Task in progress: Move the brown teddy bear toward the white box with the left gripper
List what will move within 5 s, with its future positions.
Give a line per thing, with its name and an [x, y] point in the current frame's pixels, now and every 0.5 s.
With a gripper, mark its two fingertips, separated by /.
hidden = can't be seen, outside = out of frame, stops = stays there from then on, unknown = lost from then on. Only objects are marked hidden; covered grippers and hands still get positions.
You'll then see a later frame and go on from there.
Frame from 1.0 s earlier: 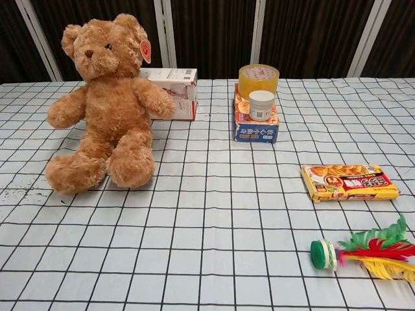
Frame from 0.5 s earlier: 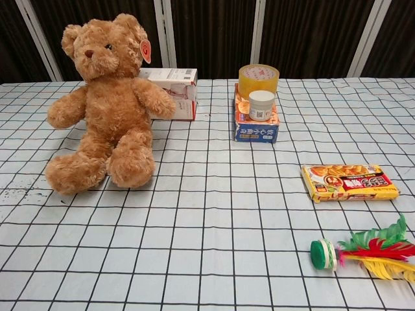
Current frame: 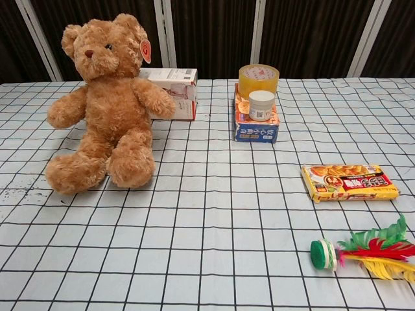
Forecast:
brown teddy bear: [109, 110] [109, 110] [113, 109] [117, 109] [119, 109] [121, 109] [118, 109] [123, 108] [124, 108] stops
left gripper: outside [10, 96]/[10, 87] [75, 113]/[69, 105] [89, 111]/[80, 101] [96, 105]/[83, 91] [93, 100]/[83, 88] [92, 97]/[81, 86] [99, 96]/[88, 85] [101, 98]/[90, 87] [106, 95]/[93, 84] [103, 101]/[93, 90]

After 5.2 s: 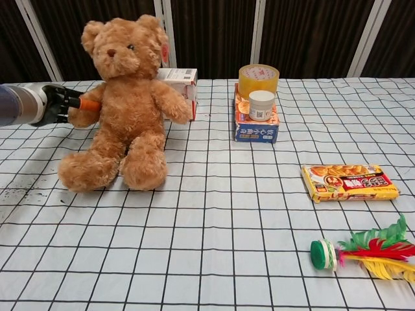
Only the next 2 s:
brown teddy bear: [124, 109] [128, 109] [133, 106] stops
left gripper: [101, 106]/[91, 95] [102, 98]/[91, 86] [115, 104]/[93, 84] outside outside

